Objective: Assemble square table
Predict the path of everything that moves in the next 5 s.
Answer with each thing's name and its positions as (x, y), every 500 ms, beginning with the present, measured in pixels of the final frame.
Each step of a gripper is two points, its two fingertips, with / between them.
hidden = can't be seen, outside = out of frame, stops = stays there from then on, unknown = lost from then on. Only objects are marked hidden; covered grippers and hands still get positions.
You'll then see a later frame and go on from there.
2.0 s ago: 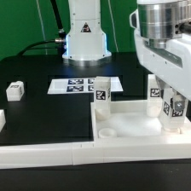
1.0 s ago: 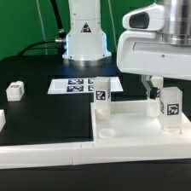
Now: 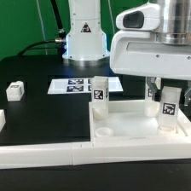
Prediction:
white table leg: (169, 109) (174, 110) (172, 110) (172, 110) (173, 110) (174, 110) (174, 110) (174, 111) (171, 112) stops
gripper: (162, 100)/(180, 102) (167, 99)/(181, 104) (164, 100)/(171, 107) (160, 93)/outside (156, 98)/outside (167, 99)/(186, 102) (166, 98)/(182, 103) (164, 99)/(169, 106) (164, 98)/(169, 106) (163, 95)/(189, 107) (152, 105)/outside

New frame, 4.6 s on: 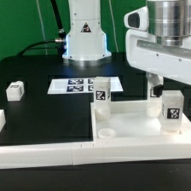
gripper: (162, 95)/outside (151, 106)/outside (163, 106)/(181, 108) (162, 105)/(174, 110) (169, 103)/(171, 109) (172, 101)/outside (165, 104)/outside (151, 110)/(189, 111) (161, 110)/(177, 112) (160, 108)/(165, 114) (165, 105)/(168, 115)

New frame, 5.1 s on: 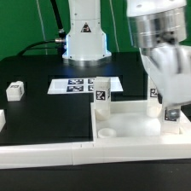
gripper: (165, 103)/(174, 114) (158, 104)/(189, 112) (160, 106)/outside (165, 106)/(181, 109) (172, 105)/(177, 111) (175, 102)/(176, 114) (167, 106)/outside (159, 110)/outside (165, 111)/(183, 113) (166, 109)/(177, 114) (174, 109)/(175, 115)

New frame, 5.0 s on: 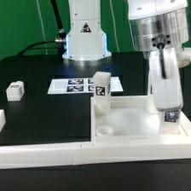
white table leg: (170, 115) (164, 114) stops
white square tabletop: (133, 119) (130, 121) stops
gripper: (174, 109)/(175, 115) (169, 108)/(167, 117) (169, 85)/(168, 98) (168, 87)/(167, 100) (129, 78)/(135, 87) (113, 74)/(131, 78) (69, 83)/(96, 83) (26, 90)/(58, 89) (14, 91)/(47, 90) outside/(15, 90) outside/(17, 96)

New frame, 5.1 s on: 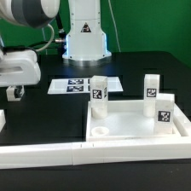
white table leg: (16, 91) (16, 91) (16, 91) (16, 91) (16, 91) (16, 91) (17, 83) (16, 74) (9, 72) (9, 70) (37, 67)
gripper: outside/(15, 96) (0, 97)/(26, 94) (4, 96)/(29, 94) (2, 93)/(26, 91) (6, 92)/(22, 91) (9, 92)/(19, 91) (11, 84)/(22, 83) (8, 78)/(21, 76) outside/(12, 61) outside/(8, 65) (42, 49)/(61, 48)

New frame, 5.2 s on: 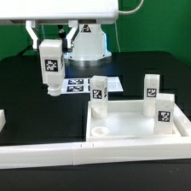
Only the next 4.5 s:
white table leg: (53, 67) (82, 84) (91, 92) (98, 99) (100, 106) (99, 113) stops
gripper: (46, 51)/(64, 51) (59, 59)/(77, 59) (86, 80)/(103, 80) (93, 86)/(110, 87) (93, 92)/(110, 93) (93, 99)/(109, 100) (86, 99)/(115, 100) (82, 99)/(119, 101) (74, 98)/(110, 98) (88, 100)/(124, 98)

